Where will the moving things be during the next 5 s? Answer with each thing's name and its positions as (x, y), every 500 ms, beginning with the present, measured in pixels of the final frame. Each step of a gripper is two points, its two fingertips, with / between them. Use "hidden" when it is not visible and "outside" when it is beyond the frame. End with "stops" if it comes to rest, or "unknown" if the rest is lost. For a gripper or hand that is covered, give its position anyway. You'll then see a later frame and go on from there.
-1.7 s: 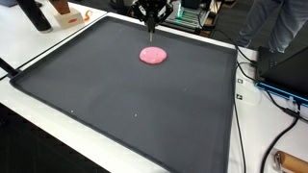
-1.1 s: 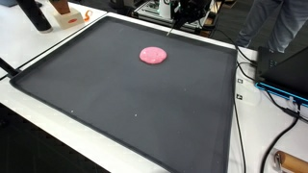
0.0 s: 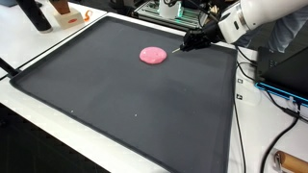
thin wooden stick: (177, 49) (178, 51) (176, 52) (174, 52) (173, 53) (171, 52) (169, 47) (166, 35) (167, 27) (167, 19) (167, 18)
gripper: (180, 49)/(182, 49) (181, 51)/(182, 51) (179, 51)/(180, 52) (177, 52)/(178, 53) (175, 52)/(177, 53) (173, 51)/(175, 52) (170, 45)/(173, 46) (166, 29)/(169, 30) (164, 13)/(168, 14) (167, 11)/(170, 11) (168, 10)/(171, 11)

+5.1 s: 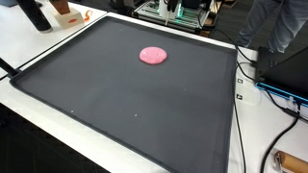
thin wooden stick: (167, 18) (165, 23) (163, 28) (156, 34) (152, 40) (151, 44) (151, 46) (150, 49) (150, 49) (150, 49) (151, 44)
gripper: (168, 10)/(171, 11) (167, 11)/(171, 12) (163, 22)/(166, 22) (154, 30)/(157, 30) (151, 37)/(154, 37) (149, 43)/(151, 43) (148, 46)/(151, 46) (148, 48)/(151, 47) (148, 48)/(151, 48) (148, 48)/(151, 47) (148, 45)/(151, 45)

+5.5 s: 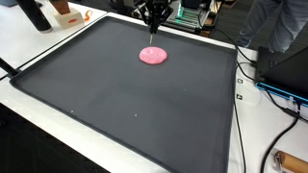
thin wooden stick: (152, 37) (156, 28) (160, 19) (159, 17) (157, 17) (155, 17) (150, 24) (146, 27) (141, 31) (138, 34) (136, 37)
gripper: (151, 33)/(153, 33) (156, 19)/(158, 19) (160, 11)/(163, 12) (161, 10)/(164, 11) (161, 10)/(164, 11) (152, 12)/(155, 12) (145, 19)/(148, 18) (142, 22)/(144, 20) (137, 28)/(138, 26) (133, 32)/(134, 30) (132, 35)/(133, 33)

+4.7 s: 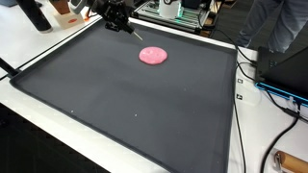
thin wooden stick: (137, 36) (136, 37) (136, 38) (136, 39) (137, 38) (140, 33) (144, 26) (147, 27) (148, 29) (150, 25) (151, 24)
gripper: (132, 33)/(133, 31) (131, 35)/(133, 34) (131, 37)/(133, 35) (132, 37)/(133, 36) (133, 36)/(134, 34) (135, 31)/(137, 29) (138, 24)/(140, 22) (142, 23)/(144, 22) (144, 24)/(147, 24) (147, 19)/(150, 19) (148, 18)/(151, 18)

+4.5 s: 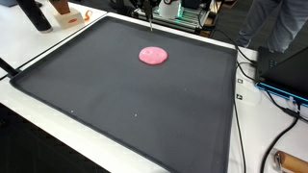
thin wooden stick: (151, 25) (151, 24) (151, 23) (153, 22) (161, 20) (170, 24) (174, 33) (176, 42) (174, 48) (171, 52) (170, 53)
gripper: (147, 19)/(151, 19) (148, 18)/(151, 18) (148, 18)/(151, 18) (148, 18)/(151, 17) (161, 12)/(165, 13) (172, 16)/(175, 18) (177, 30)/(179, 32) (179, 40)/(181, 42) (177, 47)/(178, 49) (174, 51)/(176, 53) (172, 52)/(173, 54)

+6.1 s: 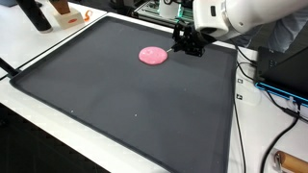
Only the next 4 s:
thin wooden stick: (170, 50) (172, 46) (173, 37) (172, 23) (170, 18) (168, 14) (167, 10) (167, 12) (166, 17)
gripper: (172, 47)/(174, 50) (173, 43)/(175, 45) (173, 33)/(176, 35) (171, 17)/(175, 18) (167, 7)/(171, 8) (166, 1)/(169, 1) outside outside (164, 13)/(167, 12)

